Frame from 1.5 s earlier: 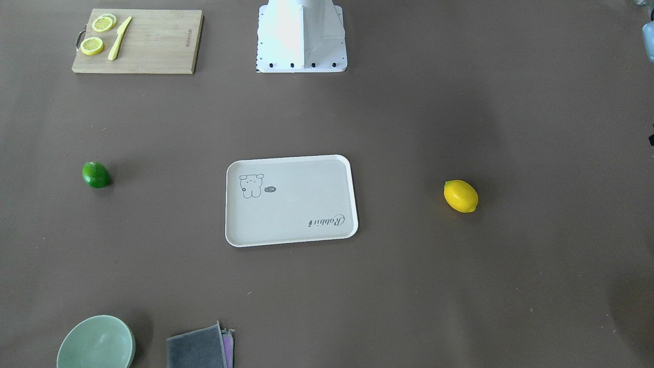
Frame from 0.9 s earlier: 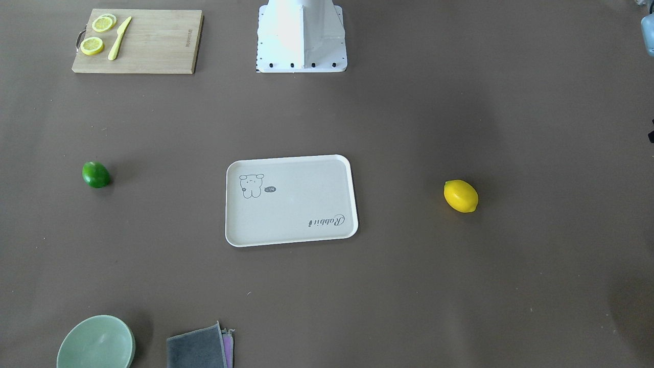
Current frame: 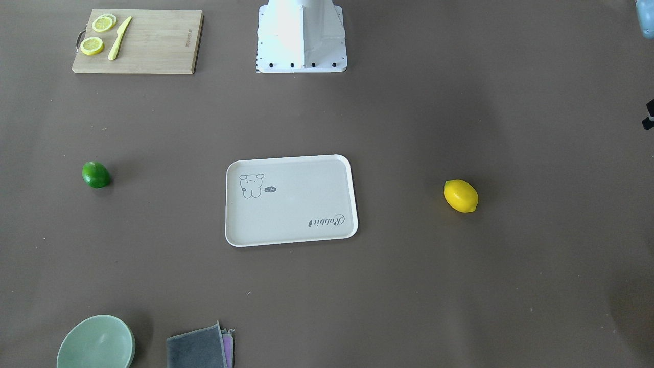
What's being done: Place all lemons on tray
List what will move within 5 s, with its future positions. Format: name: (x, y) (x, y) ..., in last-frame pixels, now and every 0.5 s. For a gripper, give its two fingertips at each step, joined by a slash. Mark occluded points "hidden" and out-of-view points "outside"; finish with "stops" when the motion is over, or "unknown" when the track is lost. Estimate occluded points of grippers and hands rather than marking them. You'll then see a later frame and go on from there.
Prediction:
robot's left gripper: outside/(646, 127) outside/(644, 125) outside/(645, 121) outside/(644, 116) outside/(642, 116) outside/(633, 119) (610, 131)/(576, 132) (534, 146)/(503, 153) (495, 168)/(466, 178) (481, 182)/(452, 192) (478, 188)/(451, 197)
robot's right gripper: outside outside outside outside outside outside outside (7, 149)/outside (49, 148)/(13, 159) (75, 149)/(40, 162) (91, 148)/(56, 162)

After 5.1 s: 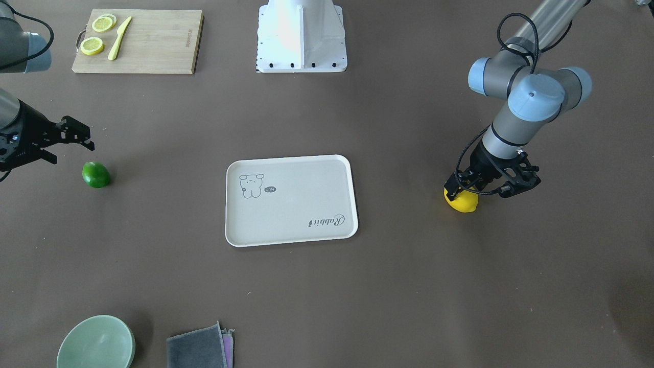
yellow lemon: (461, 196) (444, 197) (423, 196) (380, 182) (344, 172) (335, 175) (328, 177) stops
green lime: (96, 175) (96, 175) (96, 175) (95, 176) (108, 178) (162, 182) (222, 181) (257, 181) (262, 187) stops
robot's left gripper: (477, 189)/(450, 198) (468, 193)/(446, 200) (436, 192)/(414, 200) (387, 176)/(365, 183) (351, 168)/(328, 174) (342, 173)/(319, 179) (344, 171)/(313, 177) (360, 163)/(327, 166) (373, 161)/(340, 165) (393, 165)/(360, 170) (473, 157)/(434, 156)
robot's right gripper: (94, 149)/(60, 162) (101, 150)/(67, 163) (108, 163)/(74, 176) (107, 172)/(81, 182) (112, 175)/(92, 182) (166, 183)/(145, 190) (247, 173)/(226, 176) (275, 178)/(255, 179) (277, 184)/(256, 185) (264, 183)/(229, 184) (139, 178)/(101, 182)

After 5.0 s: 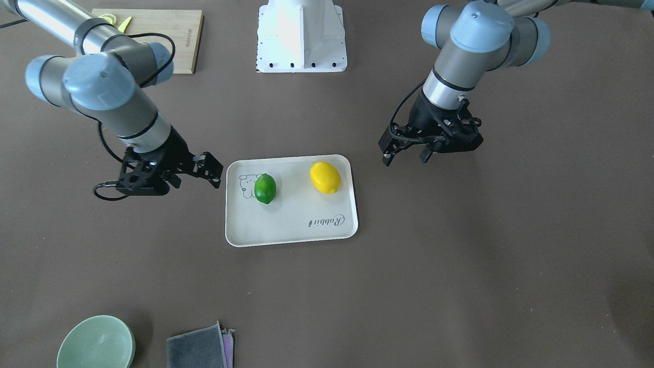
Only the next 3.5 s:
robot's left gripper: (469, 157)/(430, 157) (583, 151)/(541, 145) (637, 141)/(595, 133) (650, 142)/(608, 135) outside/(621, 136) outside/(627, 132) outside/(626, 129) outside/(627, 127)
robot's right gripper: (144, 179)/(106, 182) (11, 166)/outside outside outside outside outside outside outside

